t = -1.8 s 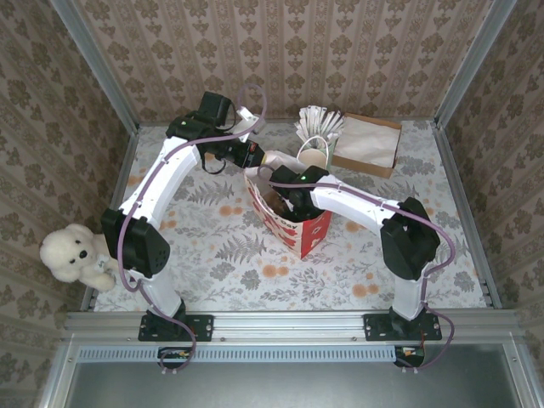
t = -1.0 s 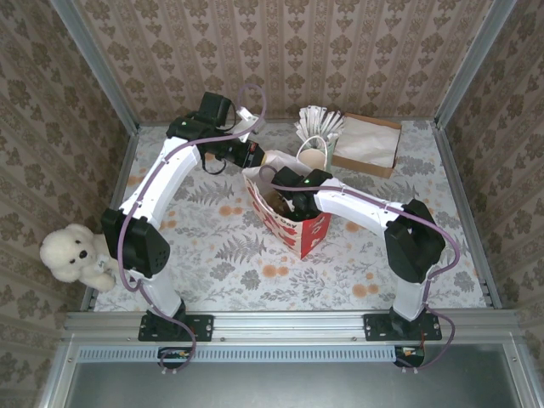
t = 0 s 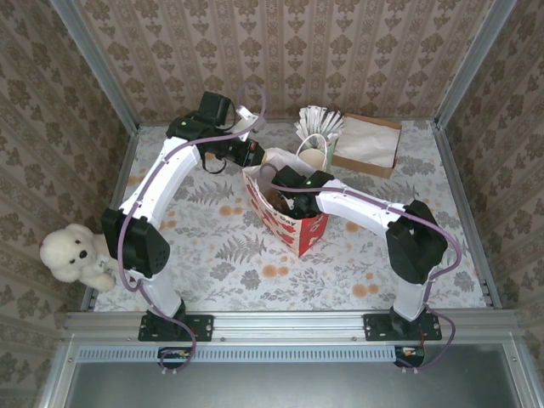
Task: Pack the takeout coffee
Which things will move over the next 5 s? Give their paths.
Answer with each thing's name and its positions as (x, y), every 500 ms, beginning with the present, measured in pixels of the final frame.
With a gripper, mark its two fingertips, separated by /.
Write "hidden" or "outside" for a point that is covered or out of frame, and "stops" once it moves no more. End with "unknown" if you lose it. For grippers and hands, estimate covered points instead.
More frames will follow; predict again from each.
robot's right gripper: (289, 230)/(311, 218) (288, 229)/(310, 218) (287, 229)/(309, 217) (289, 233)/(311, 222) (290, 233)/(312, 222) (290, 233)/(312, 221) (290, 233)/(312, 221) (290, 234)/(316, 220) (286, 221)/(313, 207) (276, 206)/(304, 191) (276, 199)/(303, 182)

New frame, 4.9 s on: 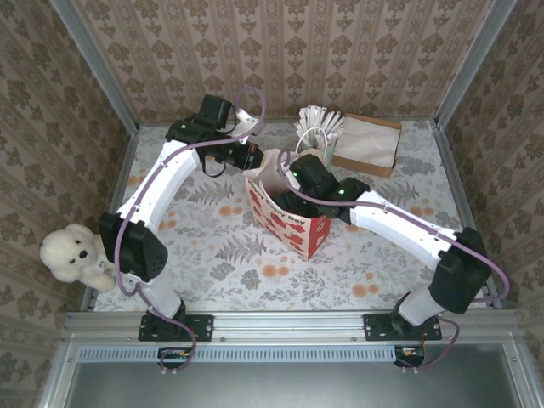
red and white paper bag: (287, 203) (286, 203) (285, 203) (285, 204) (286, 204) (280, 202) (267, 199) (248, 194) (245, 190) (255, 186) (257, 185)
cardboard carrier with black-lidded coffee cup: hidden hidden (291, 212) (291, 212) (292, 212) (289, 210) (278, 205) hidden hidden hidden hidden
robot's left gripper: (262, 162)/(263, 162) (262, 165)/(262, 165) (259, 163)/(259, 163) (258, 165)/(258, 165) (258, 166)/(258, 166) (248, 170)/(260, 170) (156, 178)/(187, 165) (147, 226)/(167, 201) (179, 228)/(199, 207) (195, 213)/(216, 194) (197, 209)/(218, 190)
robot's right gripper: (276, 202)/(303, 185) (278, 186)/(305, 164) (309, 176)/(341, 164) (324, 180)/(351, 188) (318, 187)/(339, 200) (313, 190)/(322, 193) (297, 180)/(304, 181) (277, 172)/(282, 172) (281, 158)/(286, 158) (290, 161)/(296, 161) (303, 148)/(334, 153)

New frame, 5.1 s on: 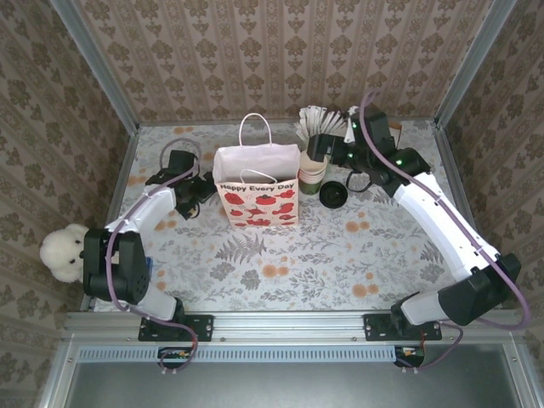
paper-wrapped straw: (327, 140) (327, 140) (327, 140) (328, 140) (328, 140) (330, 138) (336, 134) (337, 132) (315, 139) (292, 145) (279, 149)
robot's left gripper: (194, 208)/(216, 188) (173, 202)/(193, 181) (165, 205)/(186, 183) (164, 205)/(184, 182) (165, 207)/(185, 184) (166, 206)/(186, 184) (166, 206)/(187, 184) (168, 184)/(189, 165) (171, 157)/(194, 147) (169, 186)/(188, 164) (182, 201)/(200, 177)
robot's right gripper: (312, 146)/(343, 151) (335, 128)/(362, 139) (343, 112)/(366, 122) (343, 120)/(352, 123) (344, 124)/(348, 125) (346, 124)/(347, 124) (353, 116)/(353, 116) (363, 114)/(364, 114) (363, 117)/(363, 117) (329, 139)/(330, 138) (282, 144)/(282, 143)

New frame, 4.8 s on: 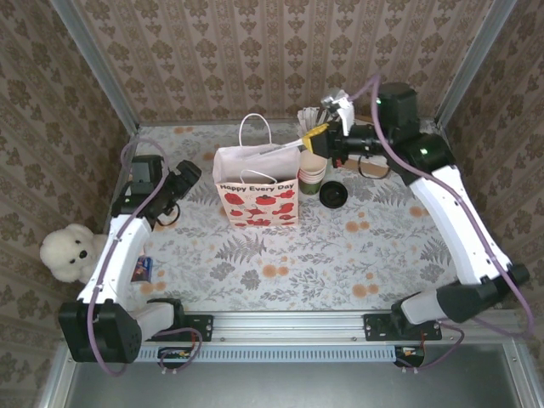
robot's left gripper: (176, 196)/(194, 173) (189, 203)/(208, 180) (193, 203)/(212, 181) (195, 203)/(214, 181) (173, 181)/(196, 163) (187, 169)/(214, 160) (179, 175)/(207, 163) stops
robot's right gripper: (304, 140)/(304, 140) (256, 160)/(257, 160) (250, 169)/(252, 167) (266, 160)/(284, 144) (365, 139)/(397, 146) (381, 147)/(404, 159) (379, 147)/(394, 159) (379, 147)/(394, 158) (378, 149)/(392, 160) (382, 154)/(385, 157) (389, 137)/(390, 138)

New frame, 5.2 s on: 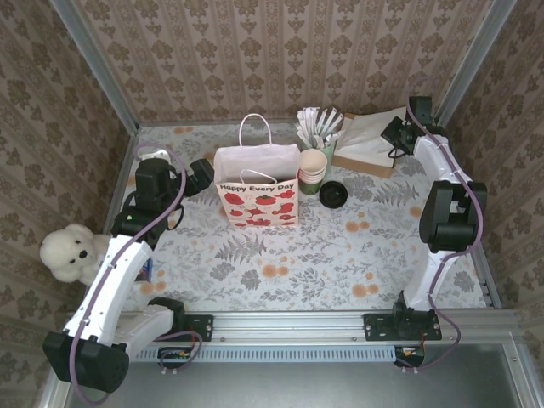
white paper napkin: (373, 133) (367, 145) (368, 145) (369, 145) (393, 132) (358, 125) (287, 132) (266, 136) (270, 135) (275, 134) (277, 136)
robot's left gripper: (177, 178)/(205, 165) (178, 179)/(205, 167) (181, 180)/(208, 167) (180, 180)/(208, 168) (180, 180)/(207, 168) (192, 143)/(221, 150) (249, 139)/(262, 170) (256, 135)/(262, 168) (260, 152)/(260, 153) stops
robot's right gripper: (391, 135)/(391, 136) (388, 159)/(391, 161) (382, 157)/(403, 176) (381, 156)/(386, 167) (400, 139)/(401, 140) (355, 108)/(355, 108) (268, 132)/(269, 131) (247, 138)/(247, 137) (253, 136)/(254, 132) (307, 122)/(328, 101) (276, 134)/(286, 118)

